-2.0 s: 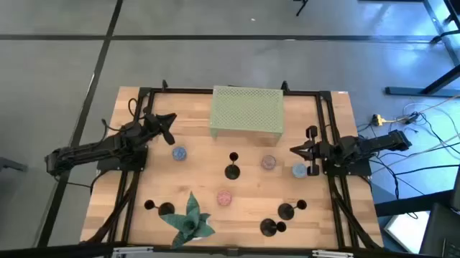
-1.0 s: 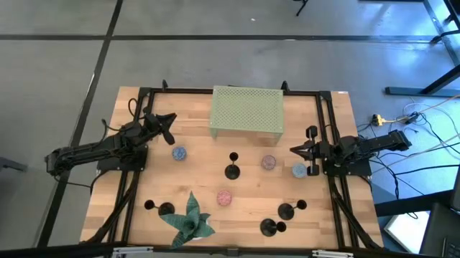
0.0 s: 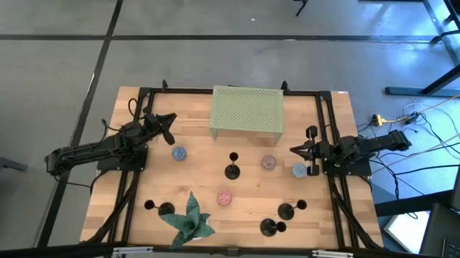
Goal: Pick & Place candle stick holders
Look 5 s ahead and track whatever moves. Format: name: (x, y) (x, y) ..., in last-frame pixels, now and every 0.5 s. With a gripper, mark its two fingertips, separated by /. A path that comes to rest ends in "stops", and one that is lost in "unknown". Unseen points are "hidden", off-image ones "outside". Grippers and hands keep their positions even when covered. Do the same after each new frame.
robot's right gripper: (290, 150)/(290, 149) (290, 150)/(290, 149) (290, 150)/(290, 149) (290, 150)/(290, 149) (290, 150)/(290, 149) (292, 149)/(292, 148) (302, 176)/(298, 167) (311, 184)/(303, 174) (306, 188)/(297, 178) (308, 203)/(298, 194) (305, 206)/(295, 197)

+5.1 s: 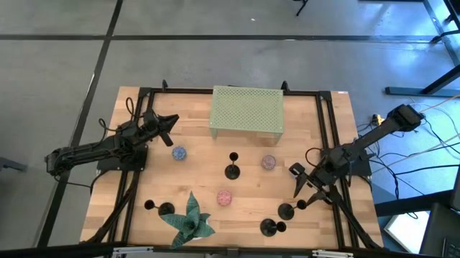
black candlestick holder: (291, 209) (291, 209) (291, 209) (290, 209) (284, 201) (277, 171) (283, 131) (281, 109) (277, 92) (276, 86) (276, 86)
robot's left gripper: (179, 116)/(179, 117) (179, 116)/(179, 117) (179, 116)/(180, 117) (179, 117)/(180, 118) (179, 117)/(180, 118) (179, 117)/(180, 118) (177, 114)/(177, 115) (176, 108)/(176, 109) (186, 105)/(186, 107) stops
robot's right gripper: (304, 207)/(294, 198) (300, 210)/(290, 201) (295, 214)/(285, 206) (293, 212)/(288, 208) (287, 204)/(283, 199) (280, 164)/(279, 158) (279, 124)/(281, 118) (277, 100)/(279, 95) (273, 75)/(276, 71) (273, 68)/(276, 65) (275, 66)/(279, 62)

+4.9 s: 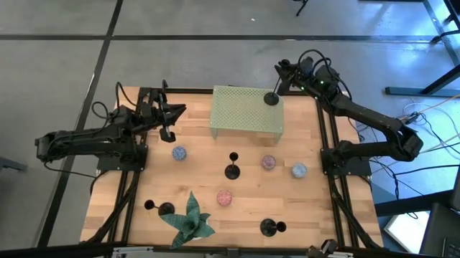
black candlestick holder: (272, 227) (272, 227) (272, 227) (272, 227) (272, 227) (272, 227) (272, 227) (272, 227) (272, 227) (272, 227) (272, 205)
robot's right gripper: (275, 65)/(278, 62) (273, 67)/(279, 62) (276, 68)/(283, 60) (281, 107)/(281, 93) (305, 181)/(293, 173) (294, 201)/(283, 192) (287, 219)/(276, 209) (278, 238)/(266, 228) (276, 239)/(267, 232) (274, 236)/(270, 233) (274, 222)/(271, 219)

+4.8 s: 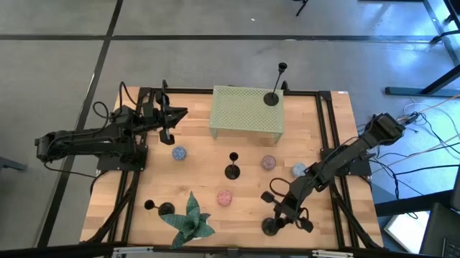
black candlestick holder: (274, 225) (270, 175) (275, 133) (278, 123) (281, 114) (283, 108) (283, 108) (284, 107) (283, 108) (282, 109) (280, 110)
robot's right gripper: (273, 232)/(272, 231) (270, 175)/(269, 173) (277, 127)/(277, 125) (278, 105)/(279, 104) (279, 95)/(280, 93) (279, 95)/(280, 93) (280, 95)/(281, 93) (281, 92)/(283, 90) (280, 94)/(282, 92) (273, 97)/(274, 96) (272, 96)/(272, 96)

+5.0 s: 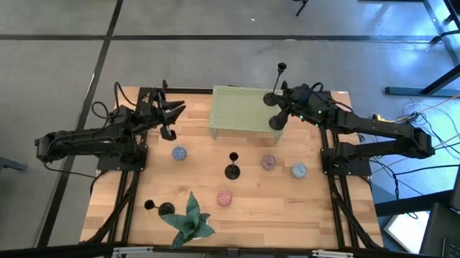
robot's left gripper: (185, 101)/(186, 105) (196, 96)/(197, 100) (202, 92)/(204, 97) (202, 91)/(204, 96) (202, 92)/(204, 97) (202, 92)/(204, 97) (202, 92)/(204, 97) (202, 94)/(204, 98) (204, 97)/(205, 101) stops
robot's right gripper: (272, 96)/(272, 96) (272, 96)/(272, 96) (271, 96)/(271, 96) (268, 90)/(268, 90) (263, 88)/(264, 87) (262, 90)/(262, 89) (261, 91)/(263, 88) (264, 91)/(267, 86) (276, 105)/(278, 99) (274, 107)/(276, 101) (271, 106)/(273, 100)

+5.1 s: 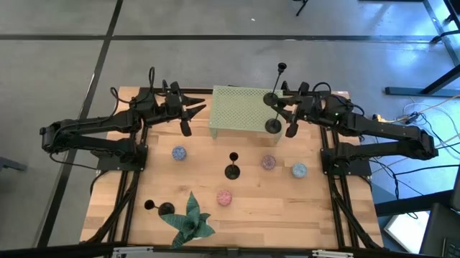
black candlestick holder: (232, 167) (232, 167) (232, 167) (232, 167) (232, 167) (232, 167) (232, 167) (232, 167) (232, 167) (231, 165) (236, 156)
robot's left gripper: (205, 100)/(206, 105) (205, 100)/(206, 104) (205, 100)/(206, 105) (205, 101)/(206, 105) (208, 118)/(208, 123) (212, 138)/(211, 143) (213, 141)/(212, 146) stops
robot's right gripper: (271, 106)/(273, 100) (271, 102)/(274, 95) (271, 101)/(276, 89) (277, 98)/(283, 84) (284, 149)/(280, 136) (265, 172)/(261, 160) (243, 169)/(242, 158) (226, 168)/(226, 157) (226, 163)/(227, 159) (226, 158)/(226, 157) (231, 141)/(232, 141)

